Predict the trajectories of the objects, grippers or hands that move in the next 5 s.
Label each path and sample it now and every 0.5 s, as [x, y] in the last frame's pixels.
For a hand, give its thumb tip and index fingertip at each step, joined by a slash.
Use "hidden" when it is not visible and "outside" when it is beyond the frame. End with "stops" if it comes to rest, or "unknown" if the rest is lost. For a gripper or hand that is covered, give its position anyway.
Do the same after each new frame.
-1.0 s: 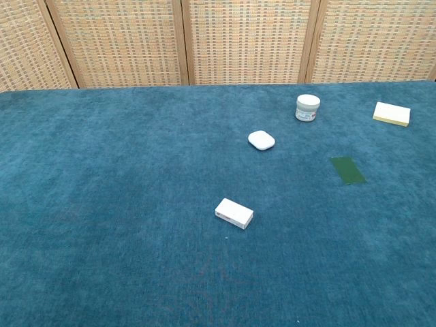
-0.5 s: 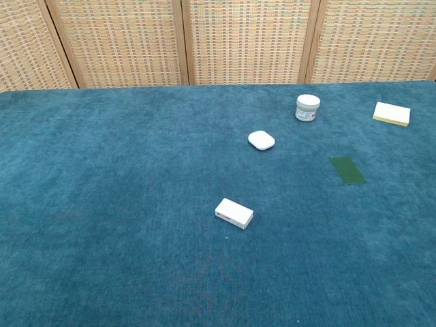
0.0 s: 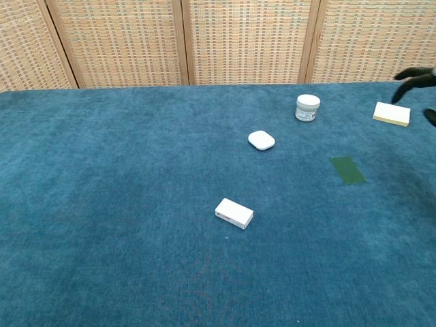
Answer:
green tape strip: [348, 170] [348, 170] [348, 170] [348, 170] [348, 170] [348, 170] [348, 170] [348, 170] [348, 170] [348, 169] [359, 180]
robot hand: [425, 111]/[393, 102] [369, 124]/[352, 126] [354, 146]/[339, 150] [355, 148]/[343, 157] [354, 142]/[341, 153] [350, 157]/[324, 114] [348, 158]/[344, 145] [348, 161]/[348, 154] [349, 164]/[352, 161] [347, 164]/[352, 162] [366, 176]/[369, 172]

